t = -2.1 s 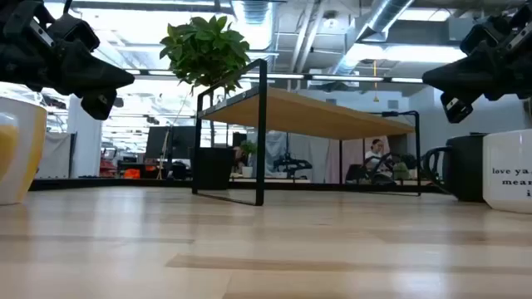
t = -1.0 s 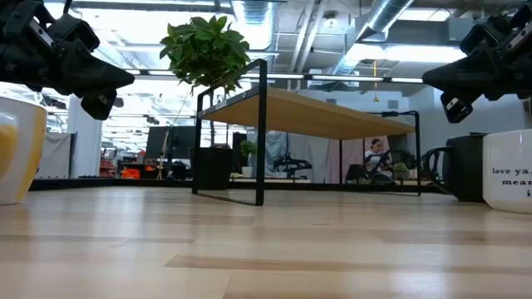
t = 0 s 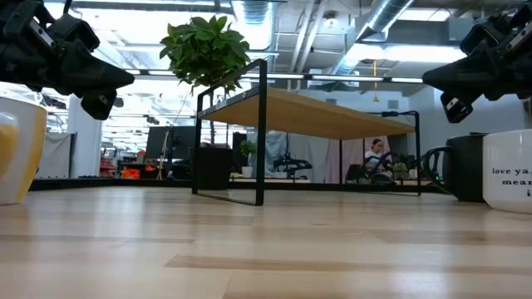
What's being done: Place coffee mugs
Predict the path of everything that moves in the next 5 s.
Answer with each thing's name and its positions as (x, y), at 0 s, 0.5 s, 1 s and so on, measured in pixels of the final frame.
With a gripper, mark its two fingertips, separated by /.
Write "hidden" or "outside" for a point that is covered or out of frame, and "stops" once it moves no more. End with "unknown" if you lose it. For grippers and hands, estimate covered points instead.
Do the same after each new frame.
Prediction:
yellow and white mug: (10, 150) (10, 150) (10, 150) (10, 150) (10, 150) (10, 150) (61, 112) (125, 63) (189, 15) (215, 44) (236, 69)
robot's left gripper: (141, 73)/(141, 73) (148, 60)/(148, 60) outside outside (109, 33)/(95, 16) (63, 83)/(29, 72) (52, 133)/(22, 131) (51, 94)/(50, 94) (197, 3)/(197, 3) (237, 55)/(237, 55) (239, 59)/(239, 59)

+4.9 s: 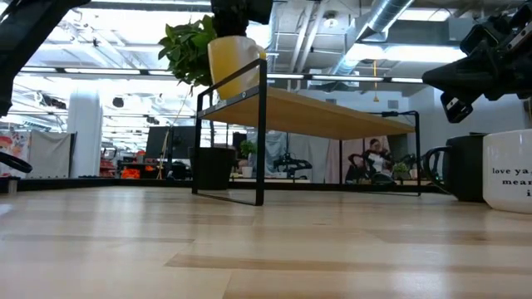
robot's left gripper: (239, 59)/(239, 59) (236, 69)/(236, 69) (244, 70)/(245, 67) (238, 26)/(241, 19) outside outside outside outside stops
robot's right gripper: (427, 79)/(425, 82) (427, 79)/(425, 82) (427, 79)/(425, 82) (427, 79)/(425, 82) (427, 79)/(425, 82) (426, 39)/(424, 43) outside (464, 10)/(466, 18) outside (490, 97)/(495, 102) (505, 92)/(518, 101)

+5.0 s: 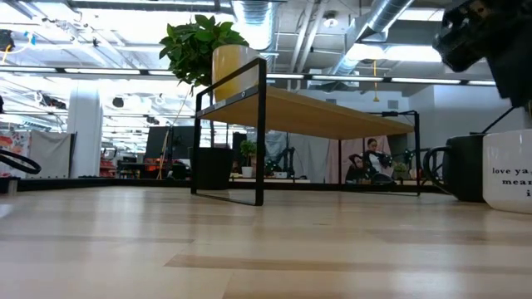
white mug with lettering: (522, 171) (522, 171) (516, 170) (389, 41) (308, 44) (309, 64) (306, 65) stops
robot's right gripper: (505, 92)/(518, 101) (488, 132)/(505, 138) (500, 141)/(503, 142) outside (316, 27)/(316, 28) (310, 42)/(310, 43) (293, 33)/(294, 42) (311, 8)/(311, 19) (388, 38)/(391, 45) (461, 106)/(477, 107) (463, 142)/(483, 140)

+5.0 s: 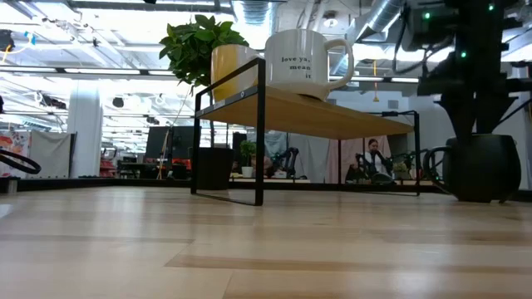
black mug: (477, 168) (480, 168) (433, 112) (386, 57) hidden hidden hidden hidden hidden hidden hidden
robot's right gripper: (463, 142)/(483, 140) (459, 148)/(474, 147) (477, 118)/(478, 118) outside/(407, 1) (310, 43)/(310, 44) (288, 61)/(288, 62) (287, 61)/(289, 63) (286, 61)/(289, 63) (277, 73)/(280, 75) (271, 54)/(281, 64) (322, 30)/(328, 40)

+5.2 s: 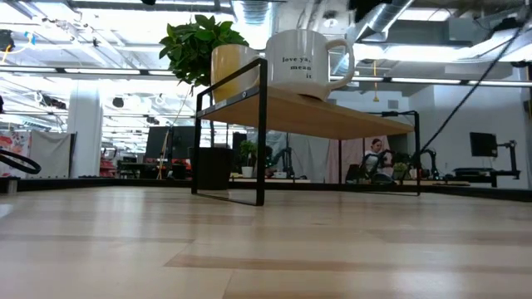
teal and brown mug: hidden hidden hidden hidden hidden hidden (380, 35) (361, 61) (354, 71) (349, 72) (350, 73)
robot's right gripper: (354, 12)/(359, 24) outside/(487, 17) outside outside outside outside (392, 21)/(393, 23) (365, 56)/(366, 58) (360, 67)/(364, 69) (353, 71)/(357, 75) (351, 28)/(359, 41)

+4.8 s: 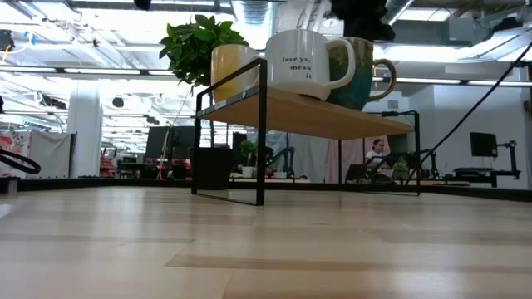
robot's right gripper: (344, 50)/(352, 58) outside outside outside outside outside outside (367, 2)/(368, 4) (357, 66)/(359, 66) (357, 89)/(358, 89) (358, 89)/(361, 90)

